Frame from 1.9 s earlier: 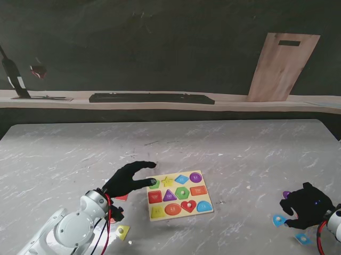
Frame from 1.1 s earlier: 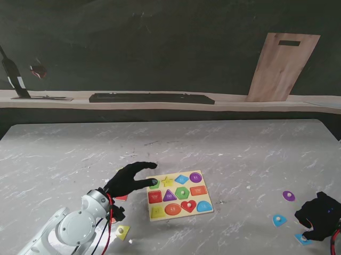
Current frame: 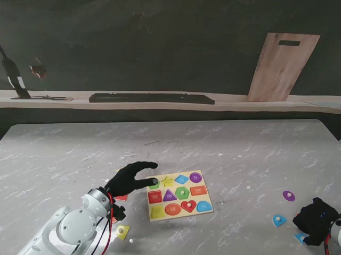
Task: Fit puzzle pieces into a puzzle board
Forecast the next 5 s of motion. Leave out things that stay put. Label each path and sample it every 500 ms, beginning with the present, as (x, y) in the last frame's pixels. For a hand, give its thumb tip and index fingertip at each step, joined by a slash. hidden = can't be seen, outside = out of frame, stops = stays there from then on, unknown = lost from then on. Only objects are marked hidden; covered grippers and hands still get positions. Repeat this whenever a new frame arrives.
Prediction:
blue diamond puzzle piece: (303, 239) (303, 239) (303, 239) (301, 238) (292, 229) (265, 214) (233, 198) (200, 183) (186, 177) (183, 177) (181, 178)
left robot hand: (157, 181)/(157, 166) (157, 181)/(157, 166) (157, 181)/(157, 166) (157, 181)/(157, 166) (156, 181)/(156, 165) (155, 180)/(155, 165) (153, 179)/(153, 164) (152, 178)/(151, 163) stops
right robot hand: (305, 240)/(306, 233) (305, 240)/(305, 234) (304, 240)/(303, 234) (303, 239)/(300, 233) (295, 230)/(292, 224) (268, 215)/(265, 210) (236, 199)/(232, 194) (203, 184)/(199, 179) (190, 177)/(186, 173) (186, 176)/(183, 173) (186, 178)/(181, 174)

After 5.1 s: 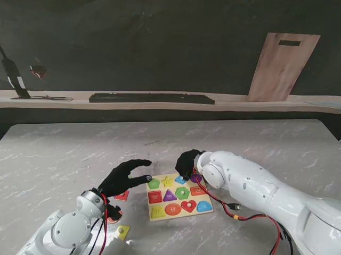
left robot hand: (151, 178)/(151, 163) (151, 178)/(151, 163) (151, 177)/(151, 164) (151, 177)/(151, 164) (152, 177)/(152, 164) (152, 177)/(152, 164) (153, 177)/(153, 165) (156, 178)/(155, 166) stops
right robot hand: (185, 179)/(181, 175) (185, 180)/(181, 176) (184, 182)/(182, 176) (181, 182)/(182, 174) (180, 180)/(185, 172) (196, 181)/(198, 174) (233, 197)/(228, 190) (264, 209)/(254, 200) (277, 217)/(268, 208) (281, 221)/(274, 214) (281, 220)/(276, 216)

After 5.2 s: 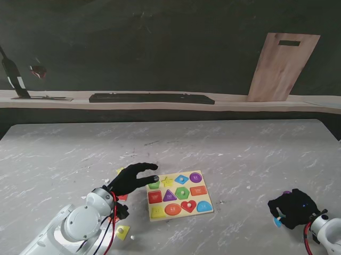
blue semicircle puzzle piece: (280, 220) (278, 218) (255, 206) (224, 200) (209, 203) (205, 205) stops
right robot hand: (281, 220)/(277, 216) (279, 219)/(277, 214) (256, 207)/(253, 202) (224, 201)/(222, 196) (209, 201)/(206, 198) (206, 204)/(203, 200) (205, 205)/(203, 202) (203, 207)/(203, 202) (201, 209)/(203, 202) (201, 206)/(205, 195) (222, 203)/(223, 189)

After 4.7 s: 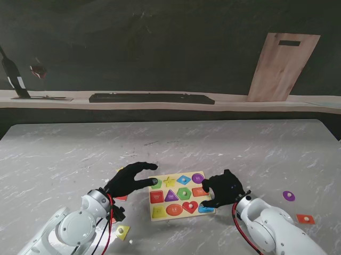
orange rectangle puzzle piece: (305, 219) (305, 219) (305, 219) (305, 219) (305, 219) (305, 219) (306, 220) (305, 218) (289, 210) (261, 201) (231, 193)
right robot hand: (202, 205)/(206, 191) (239, 202)/(238, 188) (283, 213)/(278, 197) (307, 217)/(297, 202) (311, 221)/(302, 209) (310, 222)/(304, 212) (308, 222)/(304, 215) (306, 220)/(304, 214) (291, 211)/(289, 206) (263, 202)/(260, 197) (232, 195)/(229, 190)

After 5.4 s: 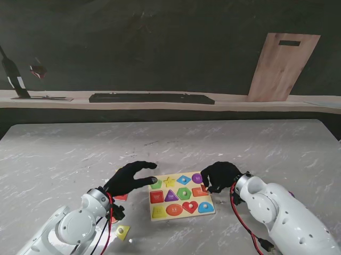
orange rectangle puzzle piece: (208, 188) (204, 187) (203, 188) (202, 190) stops
right robot hand: (209, 190)/(206, 185) (205, 188)/(202, 184) (204, 189)/(201, 186) (204, 191)/(201, 187) (202, 192)/(199, 188) (199, 193)/(200, 187) (199, 191)/(205, 184) (215, 183)/(220, 176) (252, 183)/(251, 175) (285, 186)/(288, 182) (287, 192)/(290, 188)

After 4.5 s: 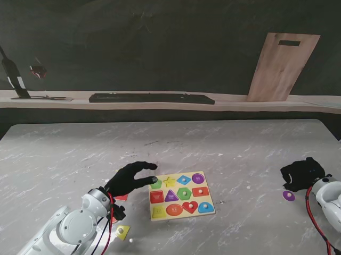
purple circle puzzle piece: (289, 196) (289, 196) (289, 195) (289, 195) (268, 190) (230, 181) (206, 177) (199, 177) stops
right robot hand: (285, 186)/(288, 182) (287, 192)/(290, 188) (287, 194)/(290, 189) (287, 194)/(289, 189) (267, 189)/(268, 184) (230, 180)/(230, 175) (206, 175)/(205, 171) (199, 175)/(198, 170) (197, 176)/(197, 171) (195, 178)/(197, 171) (192, 180)/(196, 172)

